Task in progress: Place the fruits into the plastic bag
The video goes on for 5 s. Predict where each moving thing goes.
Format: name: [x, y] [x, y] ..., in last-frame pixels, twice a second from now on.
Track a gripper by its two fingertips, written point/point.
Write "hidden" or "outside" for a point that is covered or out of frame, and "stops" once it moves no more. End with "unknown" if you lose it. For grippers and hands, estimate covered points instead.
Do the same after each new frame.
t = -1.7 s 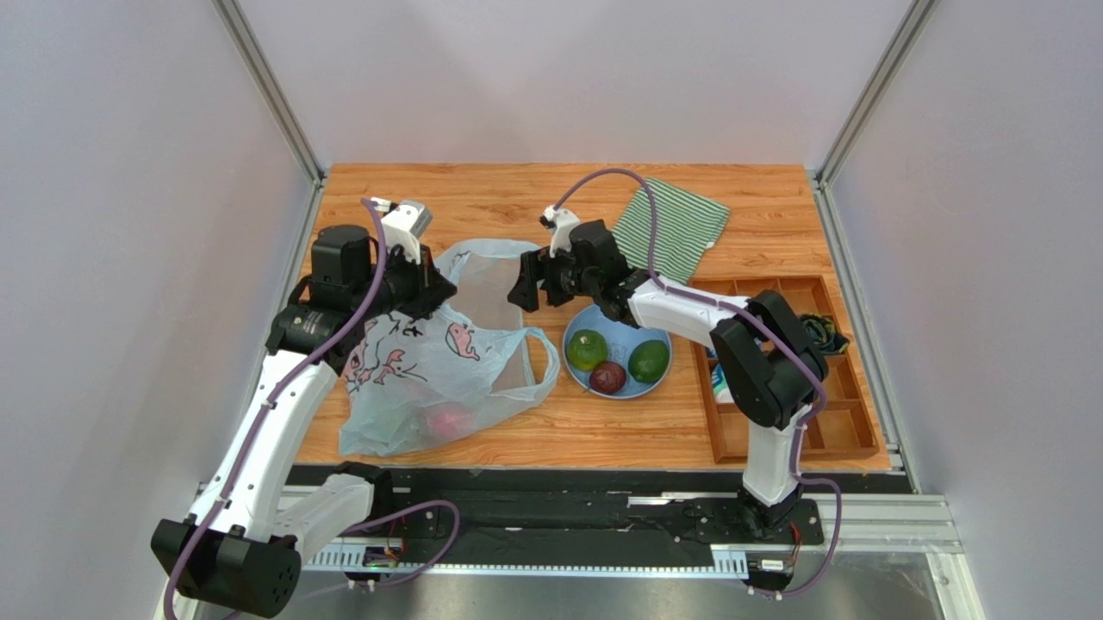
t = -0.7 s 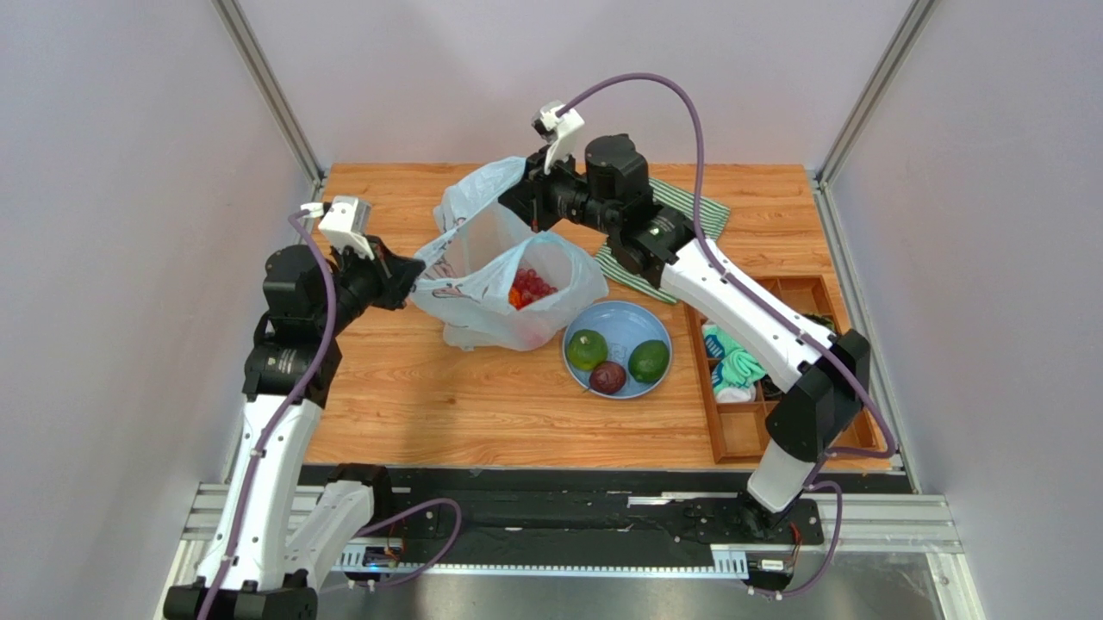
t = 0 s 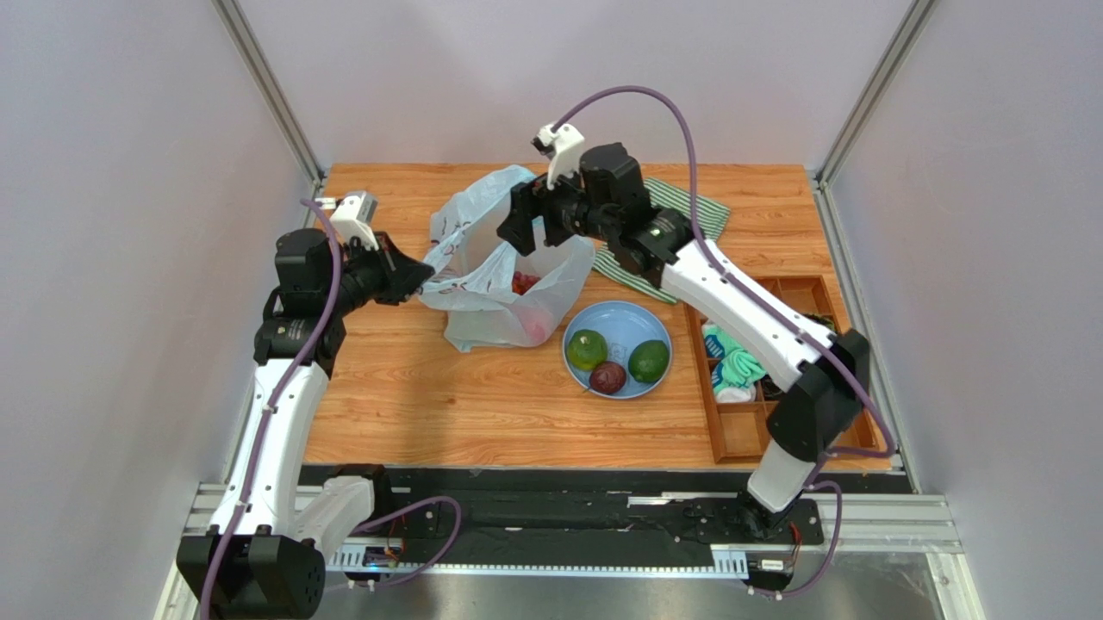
yellow-green fruit: [586, 350] [586, 350] [586, 350] [586, 350] [586, 349] [591, 339] [604, 282] [532, 252] [494, 227] [497, 265] hidden
robot's right gripper: [501, 230]/[536, 208] [582, 278]/[623, 261] [575, 336]/[612, 323] [572, 348]/[607, 337] [572, 350]/[599, 343] [577, 339]/[606, 332] [596, 283]/[627, 274] [523, 256]/[553, 241] [480, 225]/[511, 209] [482, 263]/[511, 248] [493, 303]/[520, 288]

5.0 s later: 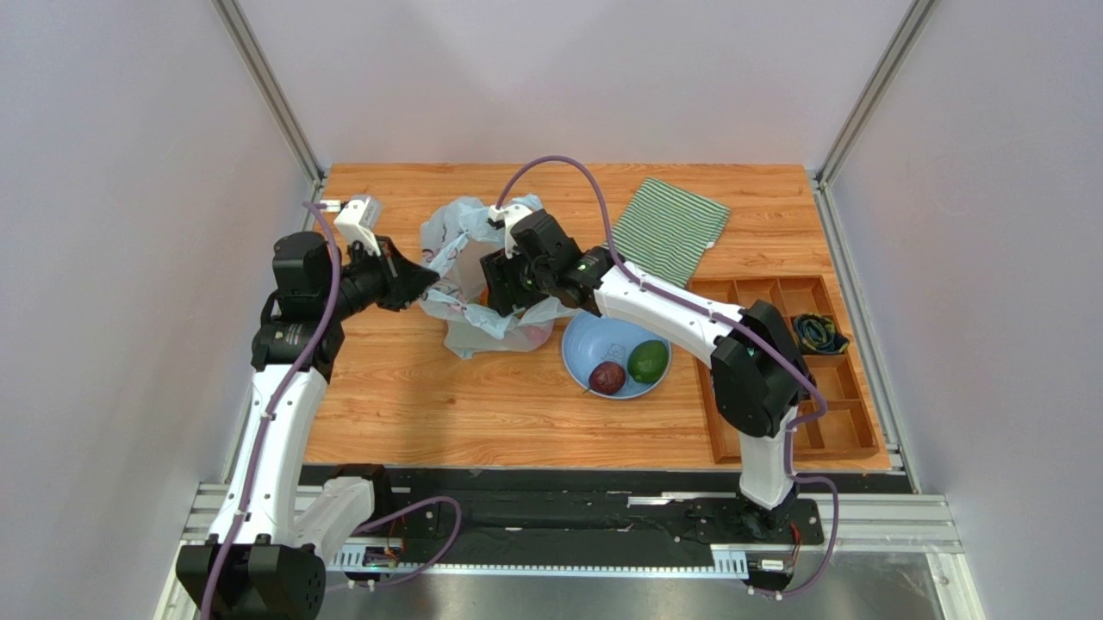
dark green lime: [648, 362] [648, 362] [648, 362] [648, 362] [648, 362] [648, 362] [648, 362] [647, 365] [651, 370] [655, 369] [638, 300]
robot's right gripper: [493, 303]/[520, 288] [486, 316]/[520, 297] [482, 310]/[515, 291] [475, 275]/[510, 254] [559, 256]/[602, 237] [630, 314]/[672, 315] [635, 335]/[673, 341] [635, 347]/[675, 353] [635, 355]/[672, 359] [642, 355]/[671, 358] [630, 283]/[660, 284]

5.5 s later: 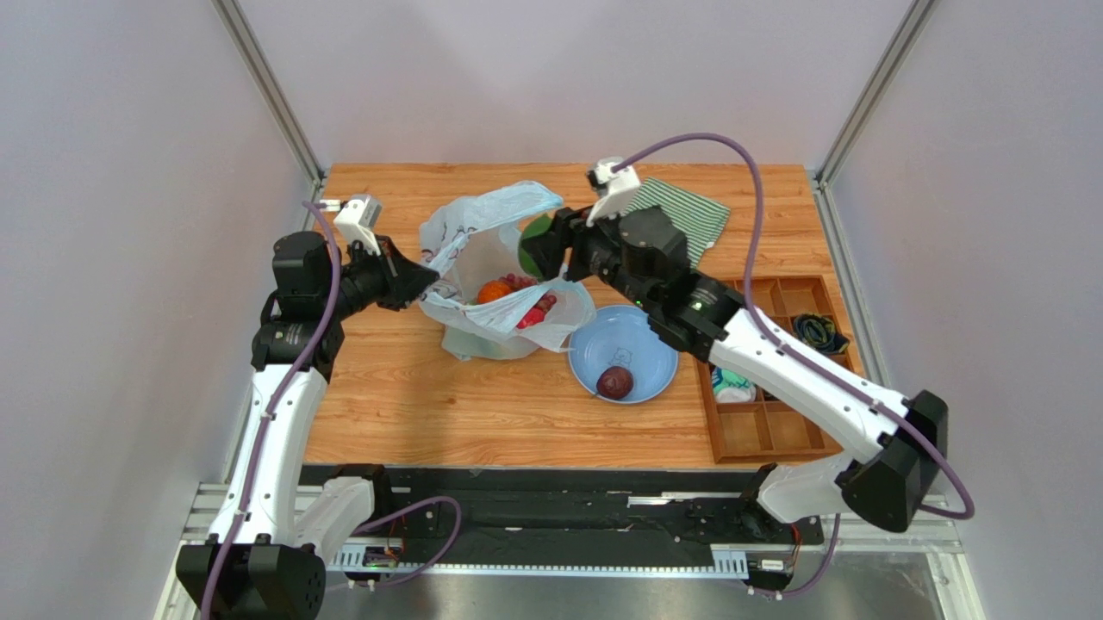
dark green lime: [539, 243] [514, 259] [518, 280] [521, 304] [512, 304] [502, 300] stops
dark red fruit: [615, 382] [615, 382] [615, 382] [615, 382] [615, 382] [615, 382] [615, 382] [615, 382] [614, 382] [614, 382] [627, 359]
robot's right gripper: [529, 239]/[558, 230] [492, 253]/[520, 241] [512, 286]/[539, 273] [506, 307]/[533, 293] [499, 310]/[536, 289] [489, 292]/[524, 269] [550, 248]/[595, 228] [621, 322]/[664, 319] [594, 372]/[633, 370] [597, 380]/[628, 379] [613, 361]/[644, 359]

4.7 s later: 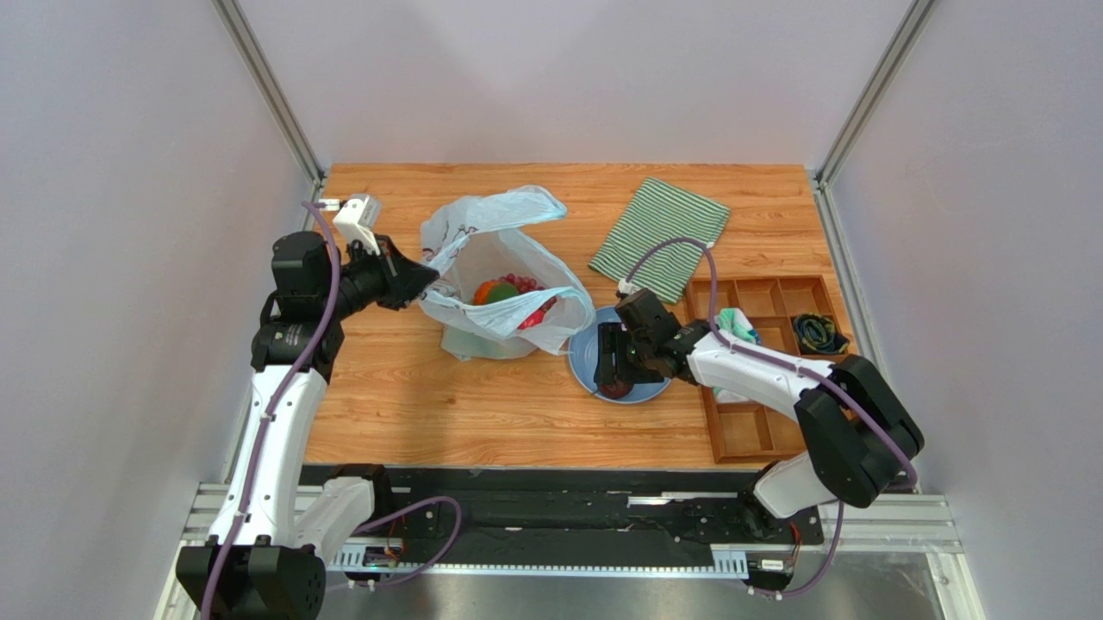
light blue plastic bag: [502, 276] [502, 276] [502, 276] [500, 274] [498, 272] [499, 272] [501, 274] [498, 276] [495, 276] [490, 289] [480, 319]
dark red fruit: [615, 382] [609, 332] [544, 273] [497, 271] [474, 277] [471, 277] [472, 277] [472, 277] [472, 277] hidden hidden
robot's left gripper: [437, 272]/[437, 272] [437, 272]/[437, 272] [437, 272]/[437, 272] [438, 272]/[438, 272] [438, 272]/[438, 272] [438, 272]/[438, 272] [437, 271]/[437, 271] [436, 271]/[436, 271] [436, 271]/[436, 271] [434, 270]/[434, 270] [410, 247]/[410, 247]
robot's right gripper: [598, 378]/[628, 378] [625, 303]/[659, 301] [528, 242]/[562, 232] [479, 269]/[509, 255] [460, 282]/[499, 262] [460, 285]/[503, 262] [511, 285]/[555, 272] [510, 312]/[550, 311] [513, 332]/[556, 313] [532, 308]/[532, 308] [479, 214]/[479, 213]

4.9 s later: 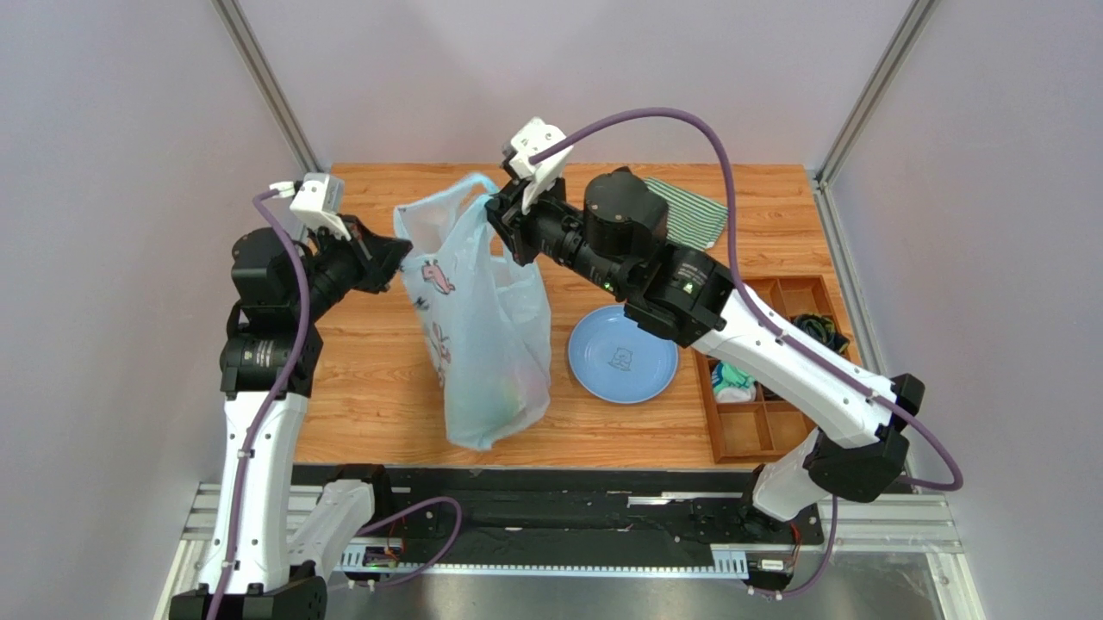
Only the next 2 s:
light blue plastic bag: [481, 312] [477, 378] stops
robot's left gripper: [410, 241]/[410, 241] [427, 281]/[427, 281] [396, 273]/[437, 274] [320, 289]/[374, 279] [320, 306]/[375, 301]
robot's right gripper: [481, 203]/[481, 203] [502, 279]/[502, 278] [492, 293]/[533, 253] [575, 302]/[619, 259] [693, 277]/[752, 278]

